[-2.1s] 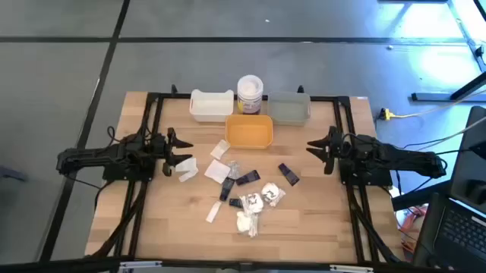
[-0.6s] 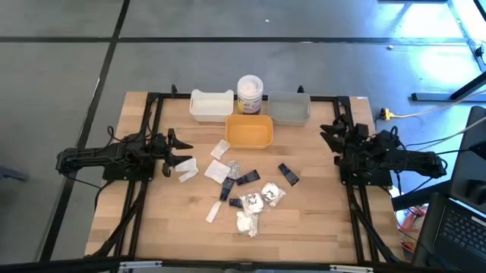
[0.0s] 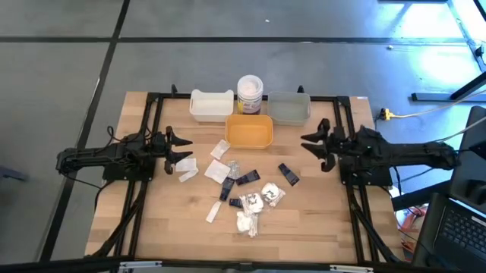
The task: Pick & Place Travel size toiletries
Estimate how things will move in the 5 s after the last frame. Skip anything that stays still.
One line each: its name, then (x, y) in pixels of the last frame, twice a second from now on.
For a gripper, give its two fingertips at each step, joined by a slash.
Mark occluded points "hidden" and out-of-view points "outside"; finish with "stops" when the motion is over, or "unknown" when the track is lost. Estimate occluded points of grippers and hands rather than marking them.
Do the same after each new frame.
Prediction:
robot's right gripper: (300, 145)/(299, 138) (284, 151)/(286, 144) (279, 157)/(282, 151) (272, 162)/(275, 156) (279, 163)/(283, 158) (276, 167)/(283, 159) (276, 167)/(283, 159) (276, 169)/(283, 161) (277, 170)/(283, 163) stops

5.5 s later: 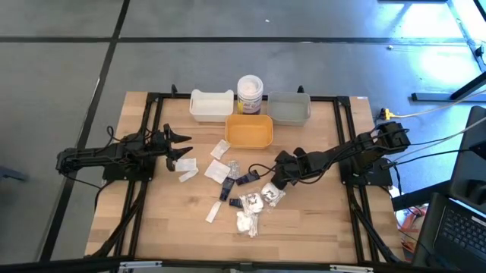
dark blue toiletry tube: (289, 174) hidden hidden hidden hidden hidden (253, 153) (247, 158) (252, 156) (259, 156) (263, 154)
robot's left gripper: (192, 139)/(193, 148) (192, 138)/(193, 146) (192, 139)/(193, 147) (192, 139)/(193, 147) (192, 139)/(193, 147) (193, 140)/(193, 149) (198, 142)/(198, 151) (210, 143)/(209, 151) (232, 143)/(232, 151) (242, 144)/(239, 152) (249, 145)/(246, 153)
robot's right gripper: (278, 170)/(282, 165) (262, 167)/(265, 162) (262, 151)/(265, 145) (262, 147)/(265, 141) (270, 125)/(274, 120) (262, 133)/(264, 126) (252, 158)/(252, 149) (248, 160)/(247, 151) (255, 159)/(254, 149) (261, 164)/(260, 153) (261, 160)/(260, 150)

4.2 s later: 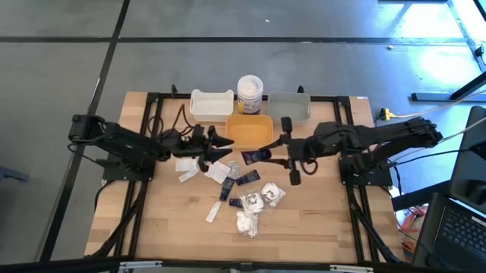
dark blue toiletry tube: (256, 156) (261, 155) (263, 152) (262, 149) (261, 146) (260, 146) (260, 145) (258, 137) (260, 118) (259, 95) (248, 71)
robot's left gripper: (234, 142)/(233, 150) (247, 147)/(243, 154) (248, 144)/(244, 152) (252, 145)/(245, 155) (253, 145)/(247, 153) (251, 147)/(249, 149) (249, 149)/(249, 149) (248, 136)/(248, 136) (251, 117)/(251, 117) (247, 94)/(247, 94) (237, 69)/(237, 69)
robot's right gripper: (261, 160)/(260, 151) (261, 160)/(260, 151) (261, 157)/(260, 148) (262, 153)/(261, 143) (262, 150)/(262, 139) (262, 150)/(262, 138) (262, 150)/(262, 135) (282, 142)/(285, 123) (294, 143)/(297, 133) (299, 140)/(300, 137) (300, 136)/(300, 135)

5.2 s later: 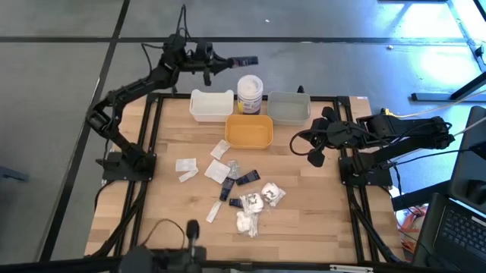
dark blue toiletry tube: (243, 61) (226, 56) (208, 74) (204, 83) hidden hidden hidden (202, 102) stops
robot's left gripper: (233, 62)/(233, 62) (217, 59)/(217, 59) (202, 75)/(202, 75) (199, 82)/(199, 82) (196, 93)/(196, 93) (200, 100)/(200, 101) (200, 103)/(200, 103) (202, 100)/(203, 102) (201, 92)/(205, 96) (206, 88)/(209, 93) (214, 100)/(216, 106)

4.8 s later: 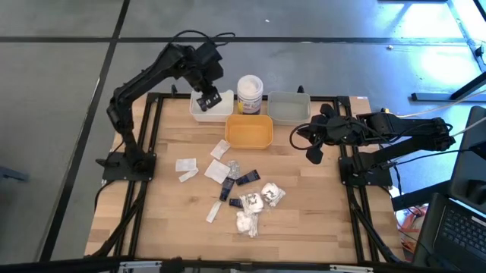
robot's left gripper: (211, 93)/(214, 98) (213, 107)/(216, 114) (216, 134)/(217, 143) (214, 156)/(214, 163) (210, 162)/(211, 170) (213, 178)/(214, 185) (214, 191)/(215, 198) (217, 199)/(219, 204) (219, 200)/(221, 205) stops

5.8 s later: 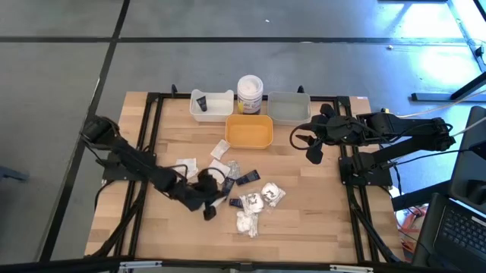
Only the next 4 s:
narrow white packet: (216, 203) (225, 172) (233, 140) (237, 126) (240, 129) (242, 132) (242, 134) stops
robot's left gripper: (226, 194)/(226, 194) (244, 163)/(244, 163) (247, 124)/(247, 124) (245, 116)/(245, 116) (251, 121)/(251, 121) (249, 126)/(250, 126) (249, 127)/(249, 127) (251, 122)/(252, 127) (252, 121)/(253, 126)

